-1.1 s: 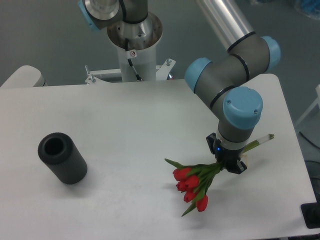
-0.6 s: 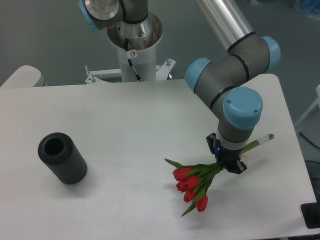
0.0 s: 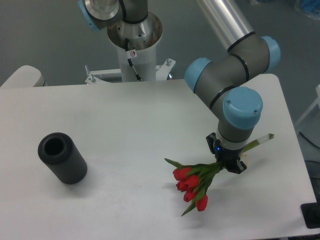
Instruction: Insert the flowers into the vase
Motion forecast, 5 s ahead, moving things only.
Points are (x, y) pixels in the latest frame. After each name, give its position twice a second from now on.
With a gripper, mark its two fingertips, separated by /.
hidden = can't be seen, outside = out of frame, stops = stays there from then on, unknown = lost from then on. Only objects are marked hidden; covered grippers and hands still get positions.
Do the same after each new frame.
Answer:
red tulip bouquet: (206, 175) (190, 179) (158, 187) (114, 197) (66, 188) (33, 152) (22, 133) (13, 118) (8, 116) (13, 123) (19, 130)
gripper: (222, 167)/(218, 163) (213, 168)/(210, 164) (180, 177)/(176, 173) (137, 183)/(134, 181) (96, 182)/(93, 178) (56, 155)/(53, 151) (32, 137)/(30, 133) (18, 128)/(16, 123) (11, 129)/(10, 124) (22, 135)/(21, 130) (31, 142)/(29, 135)

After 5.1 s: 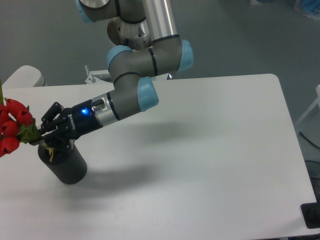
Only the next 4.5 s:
red tulip bouquet: (20, 131) (24, 136) (30, 143) (35, 142) stops
gripper: (32, 144)/(30, 137) (38, 150)/(36, 140) (45, 151)/(42, 138) (63, 158)/(54, 129) (89, 159)/(75, 131) (139, 170)/(118, 145) (193, 177)/(167, 158) (220, 179)/(194, 162) (223, 175)/(202, 154) (222, 166)/(204, 143)

